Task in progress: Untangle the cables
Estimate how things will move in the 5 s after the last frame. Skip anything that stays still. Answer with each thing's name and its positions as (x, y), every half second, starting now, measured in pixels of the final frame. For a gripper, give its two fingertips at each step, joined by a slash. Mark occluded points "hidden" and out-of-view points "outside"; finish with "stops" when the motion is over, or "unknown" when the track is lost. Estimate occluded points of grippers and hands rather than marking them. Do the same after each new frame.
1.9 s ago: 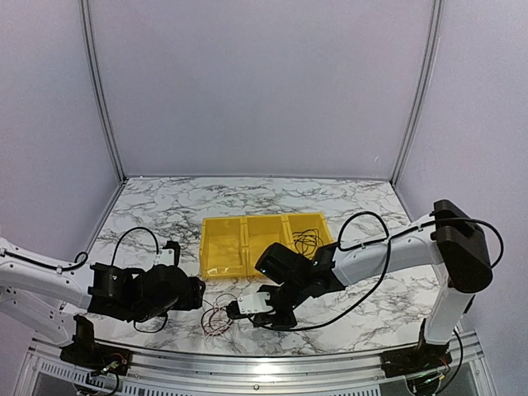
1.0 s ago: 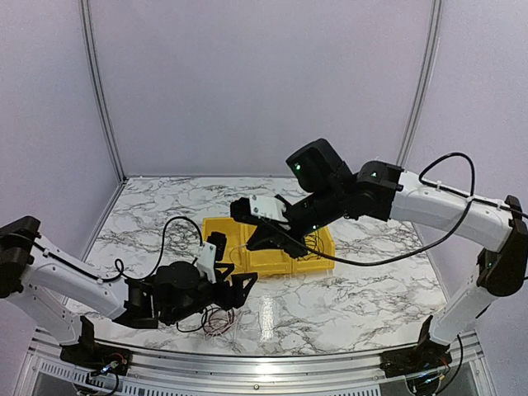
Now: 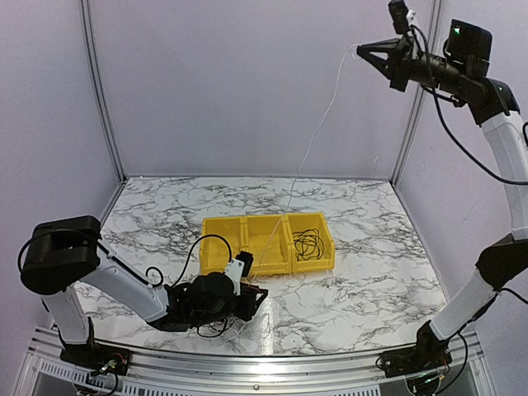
thin white cable: (300, 169) (391, 117) (360, 132) (356, 152) (349, 149) (341, 154) (330, 171) (318, 194) (310, 223) (307, 232) (306, 236)
white cable: (230, 318) (243, 307) stops
white cable: (230, 320) (241, 309) stops
thin red cable: (229, 313) (240, 305) stops
coiled red cable: (223, 318) (233, 313) stops
robot's right gripper: (359, 50)/(359, 50) (386, 49)/(386, 49) (381, 64)/(381, 64) (370, 89)/(371, 89) (360, 118)/(360, 118) (365, 92)/(365, 92) (357, 94)/(357, 94) (342, 140)/(342, 140) (325, 189)/(325, 189) (318, 216)/(318, 216) (309, 239)/(309, 239)

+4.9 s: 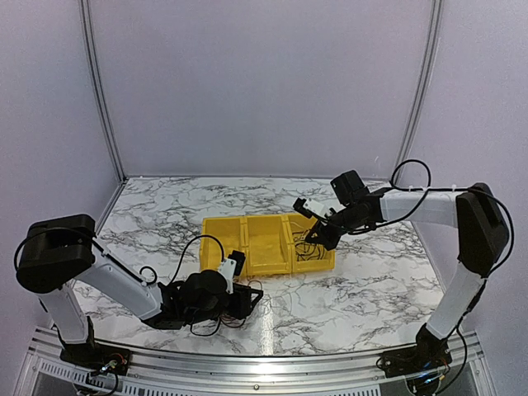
thin white cable: (305, 236) (308, 234) (302, 164) (285, 166) (262, 208) (264, 233) (265, 239) (266, 244) stops
robot's left gripper: (249, 289)/(262, 293) (245, 283)/(258, 287) (239, 282)/(252, 286) (234, 282)/(247, 285) (229, 284)/(242, 287) (223, 284)/(236, 287) (217, 279)/(231, 281) (211, 287)/(225, 286) (225, 291)/(237, 285) (239, 287)/(245, 283) (237, 281)/(244, 277)
robot's right gripper: (308, 239)/(308, 239) (312, 226)/(312, 226) (320, 105)/(320, 105) (298, 100)/(298, 100) (274, 147)/(274, 147) (273, 212)/(273, 212) (268, 247)/(271, 240) (279, 245)/(282, 236) (277, 281)/(277, 272) stops

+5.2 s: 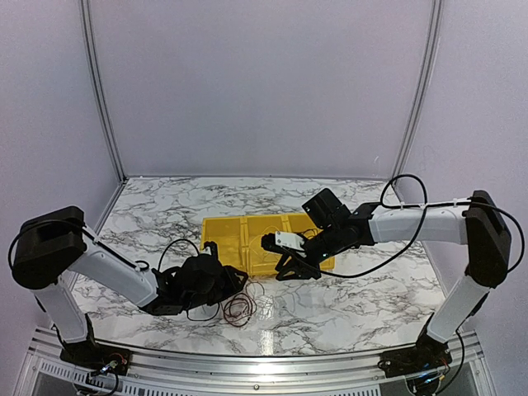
white cable: (246, 307) (246, 307) (247, 305) (245, 303) (243, 307) (243, 307) (245, 306) (252, 298) (254, 297) (257, 290) (272, 257)
white cable: (243, 309) (243, 309) (244, 308) (243, 306) (241, 309) (241, 309) (242, 308) (248, 304) (250, 304) (253, 301) (264, 289)
thin red cable: (242, 304) (242, 304) (243, 304) (244, 305) (241, 305) (241, 305) (241, 305) (246, 304) (249, 304) (252, 302) (260, 293)
coiled red cable: (238, 311) (238, 311) (238, 310) (237, 307) (236, 308) (236, 308) (236, 308) (245, 307) (247, 306) stops
robot's left gripper: (239, 280)/(246, 276) (249, 280)/(252, 278) (251, 273)/(253, 273) (251, 258)/(252, 258) (237, 284)/(252, 281) (241, 286)/(251, 284) (257, 277)/(258, 277) (265, 264)/(266, 264) (268, 267)/(269, 268) (246, 270)/(265, 277) (273, 280)/(280, 283)
robot's right gripper: (277, 278)/(277, 270) (278, 278)/(277, 271) (277, 279)/(277, 271) (274, 284)/(273, 272) (273, 287)/(272, 276) (273, 287)/(273, 277) (274, 287)/(273, 277) (275, 248)/(273, 227) (268, 265)/(266, 255) (265, 252)/(265, 252) (264, 223)/(264, 223)

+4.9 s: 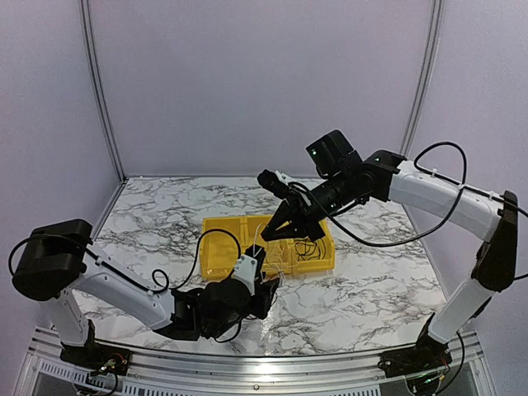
white cable: (266, 271) (288, 214) (300, 151) (307, 173) (291, 202) (267, 224) (266, 238) (267, 242) stops
white cable: (262, 293) (268, 278) (264, 299) (261, 304) (263, 306) stops
thin red cable: (258, 297) (264, 280) (263, 295) (261, 301) (272, 306) (281, 310) stops
robot's left gripper: (265, 276)/(278, 281) (284, 260)/(285, 260) (274, 288)/(275, 288) (262, 293)/(263, 293) (239, 294)/(249, 298) (230, 293)/(240, 296) (221, 293)/(231, 296) (217, 292)/(228, 294) (216, 292)/(228, 294) (220, 293)/(234, 295) (223, 292)/(237, 295)
robot's right gripper: (263, 237)/(263, 237) (288, 150)/(288, 150) (319, 85)/(319, 85) (318, 85)/(318, 85) (292, 124)/(292, 124) (268, 166)/(268, 166) (263, 203)/(263, 203) (262, 237)/(262, 237) (268, 237)/(270, 232) (285, 237)/(289, 227) (278, 281)/(279, 272)

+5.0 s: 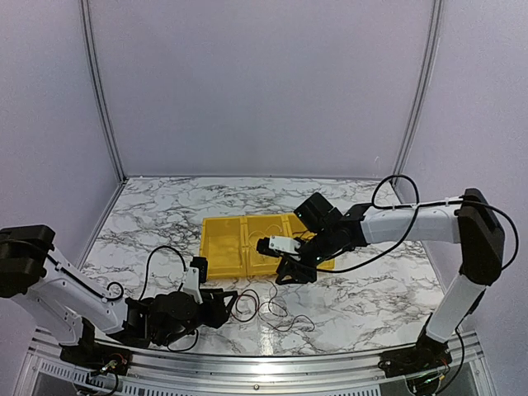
white cable: (266, 309) (266, 309) (265, 303) (264, 283) (273, 194) (279, 172) (274, 203) (268, 236) (267, 243) stops
thin red cable: (281, 310) (281, 310) (280, 311) (275, 308) (272, 305) stops
robot's left gripper: (223, 292)/(237, 295) (222, 293)/(236, 295) (228, 288)/(245, 291) (254, 281)/(272, 284) (264, 288)/(276, 290) (261, 290)/(273, 291) (229, 284)/(241, 285) (214, 285)/(227, 285) (215, 284)/(229, 284) (220, 283)/(235, 283) (229, 280)/(244, 281)
robot's right gripper: (278, 282)/(279, 273) (280, 291)/(280, 284) (279, 286)/(279, 286) (271, 250)/(271, 250) (283, 151)/(283, 151) (297, 115)/(297, 115) (285, 160)/(285, 160) (271, 212)/(271, 212) (279, 227)/(281, 224) (295, 232)/(297, 224) (297, 310)/(295, 289)

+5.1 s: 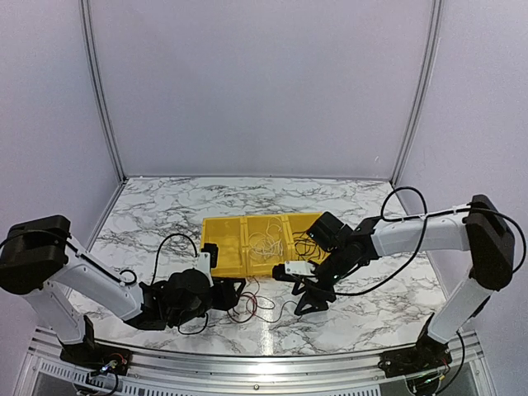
thin red cable: (270, 304) (269, 299) (266, 279) (260, 251) (254, 220) (235, 217) (231, 234) (221, 242) (223, 253) (227, 252) (230, 252)
coiled red cable: (242, 307) (242, 307) hidden hidden (254, 319) stops
robot's left gripper: (229, 280)/(244, 281) (236, 294)/(252, 303) (262, 289)/(276, 302) (257, 297)/(268, 308) (247, 299)/(263, 314) (194, 278)/(212, 286) (161, 271)/(177, 274) (164, 276)/(182, 280) (167, 276)/(186, 281) (172, 277)/(193, 283) (200, 283)/(221, 291)
robot's right gripper: (296, 313)/(294, 294) (286, 293)/(286, 293) (274, 253)/(274, 252) (287, 141)/(287, 141) (261, 159)/(261, 158) (249, 181)/(249, 181) (232, 202)/(232, 202) (227, 228)/(227, 227) (226, 250)/(226, 250) (228, 248)/(230, 238) (265, 238)/(270, 220)

